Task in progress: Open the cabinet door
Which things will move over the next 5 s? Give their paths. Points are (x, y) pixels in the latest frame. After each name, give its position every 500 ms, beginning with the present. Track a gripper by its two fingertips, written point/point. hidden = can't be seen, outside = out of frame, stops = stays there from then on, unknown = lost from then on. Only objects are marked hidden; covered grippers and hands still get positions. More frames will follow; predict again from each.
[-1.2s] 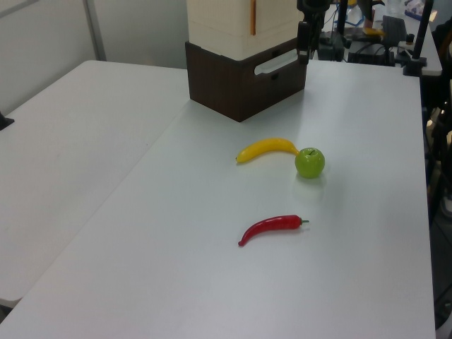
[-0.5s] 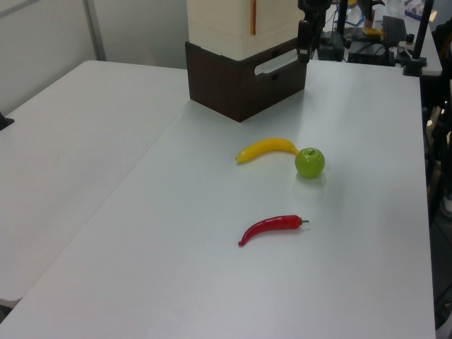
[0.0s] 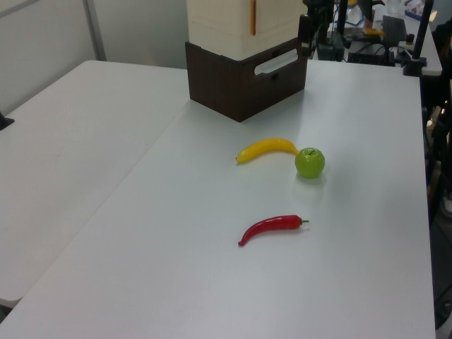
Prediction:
cream cabinet door with orange handle: (275, 13) (275, 13) (275, 13) (275, 13) (275, 13) (275, 13) (275, 13) (276, 13) (278, 13) (282, 14) (286, 14)
gripper: (321, 44)/(307, 56) (312, 26)/(294, 36) (288, 25)/(270, 33) (268, 21)/(251, 28) (263, 15)/(248, 22) (260, 21)/(251, 25) (257, 23)/(252, 25) (255, 24)/(252, 25) (260, 25)/(257, 27) (269, 27)/(264, 30) (290, 16)/(272, 24)

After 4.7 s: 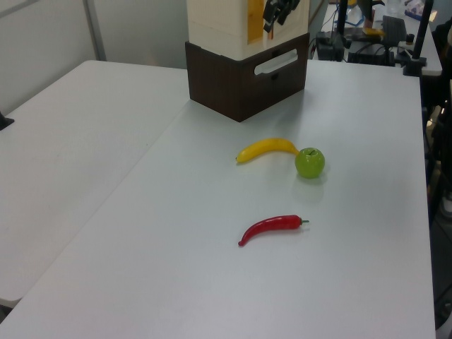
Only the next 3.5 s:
cream cabinet door with orange handle: (284, 14) (287, 15) (289, 15) (291, 16) (300, 16) (319, 16) (330, 14) (338, 12)
gripper: (279, 25)/(267, 31) (295, 2)/(276, 10) outside outside outside/(270, 5) (312, 2)/(298, 14) (328, 4)/(316, 15) (318, 13)/(307, 22)

